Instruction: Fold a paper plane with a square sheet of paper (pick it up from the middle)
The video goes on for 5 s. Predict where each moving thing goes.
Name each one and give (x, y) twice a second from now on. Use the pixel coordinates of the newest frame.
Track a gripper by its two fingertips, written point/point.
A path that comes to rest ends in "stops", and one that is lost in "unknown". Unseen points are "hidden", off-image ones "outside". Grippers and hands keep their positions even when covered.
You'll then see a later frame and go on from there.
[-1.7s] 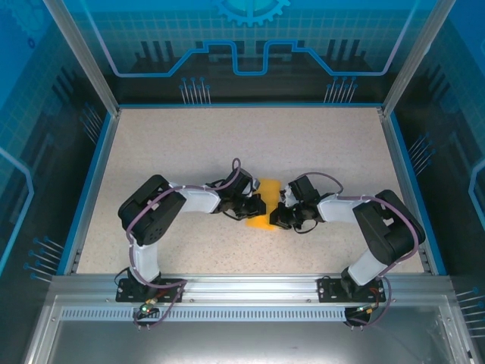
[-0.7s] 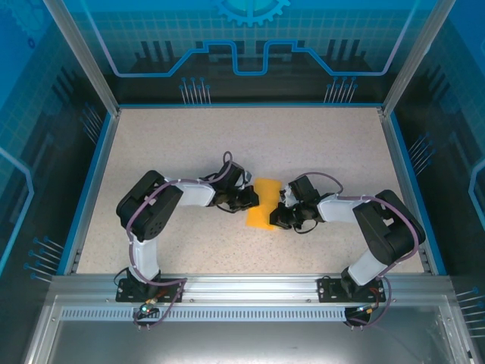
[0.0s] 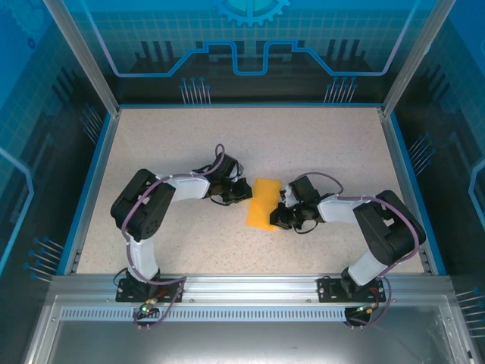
robot's left gripper: (249, 197)/(251, 197) (261, 202)/(262, 201) (258, 207)/(259, 207) stops
robot's right gripper: (270, 224)/(271, 224) (270, 224)/(271, 224) (268, 218)/(270, 219) (262, 218)/(264, 219) (266, 223)/(267, 224) (269, 228)/(271, 229) (277, 230)/(281, 231) (275, 213)/(281, 216) (273, 209)/(279, 213) (272, 209)/(277, 212) (269, 207)/(274, 210)

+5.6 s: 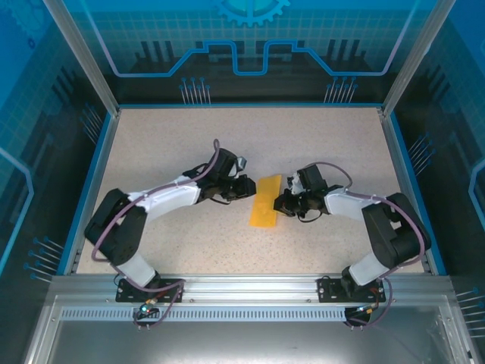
orange paper sheet: (266, 202) (289, 184) (296, 191) (293, 194) (273, 199) (264, 203) stops
robot's left gripper: (252, 192)/(255, 191) (225, 189)/(232, 187) (202, 188)/(213, 184) (188, 191)/(201, 185) (185, 194)/(199, 188) (189, 198)/(205, 191) (213, 198)/(228, 193) (221, 199)/(235, 194) (244, 195)/(247, 194) (257, 196)/(258, 196) (253, 200)/(253, 200)
robot's right gripper: (273, 209)/(274, 209) (290, 192)/(291, 192) (302, 192)/(303, 191) (296, 198)/(297, 197) (265, 209)/(268, 208) (251, 210)/(260, 210) (258, 213)/(262, 214) (255, 214)/(258, 216) (273, 203)/(279, 207) (279, 214)/(286, 218) (274, 214)/(280, 218)

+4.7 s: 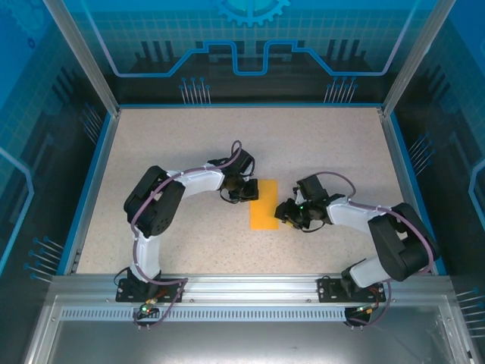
robot's left gripper: (254, 199)/(256, 199) (252, 200)/(253, 200) (253, 200)/(253, 200) (253, 200)/(253, 200) (253, 200)/(253, 200) (253, 200)/(253, 200) (253, 200)/(253, 200) (252, 200)/(253, 200) (248, 199)/(257, 199) (264, 223)/(277, 234) (262, 221)/(272, 231)
robot's right gripper: (276, 217)/(283, 221) (273, 214)/(279, 218) (269, 213)/(275, 216) (272, 206)/(279, 209) (272, 209)/(278, 211) (268, 209)/(274, 213) (265, 202)/(271, 207) (267, 202)/(271, 205) stops

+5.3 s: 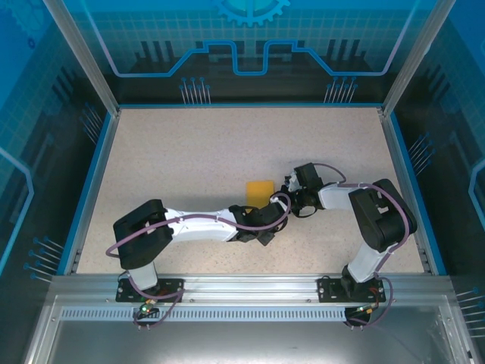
robot's left gripper: (266, 224)/(268, 226) (264, 220)/(271, 227) (262, 222)/(272, 234) (265, 223)/(266, 224) (261, 218)/(262, 218) (257, 220)/(258, 221) (256, 219)/(256, 220) (252, 217)/(253, 217) stops
robot's right gripper: (268, 205)/(269, 207) (269, 207)/(270, 209) (268, 207)/(270, 208) (268, 207)/(270, 208) (273, 200)/(279, 205) (266, 183)/(275, 188) (263, 194)/(263, 194) (263, 197)/(263, 197) stops

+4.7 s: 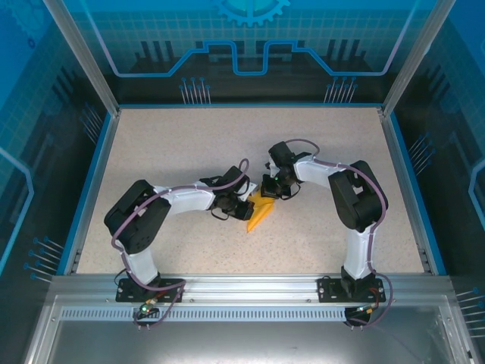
robot's right gripper: (264, 197)/(264, 197) (264, 197)/(264, 197) (264, 197)/(264, 197) (265, 186)/(266, 187) (265, 219)/(265, 219) (251, 219)/(251, 219) (253, 226)/(253, 226) (249, 223)/(249, 223) (253, 229)/(253, 229) stops

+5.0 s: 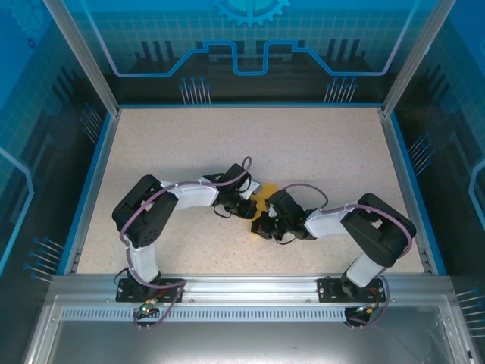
robot's right gripper: (251, 231)/(251, 231) (259, 219)/(259, 219) (259, 219)/(259, 219) (259, 219)/(259, 219) (264, 215)/(264, 215) (268, 205)/(268, 205) (269, 208)/(269, 208) (273, 206)/(273, 206) (277, 200)/(277, 200) (277, 205)/(277, 205) (268, 205)/(269, 205)

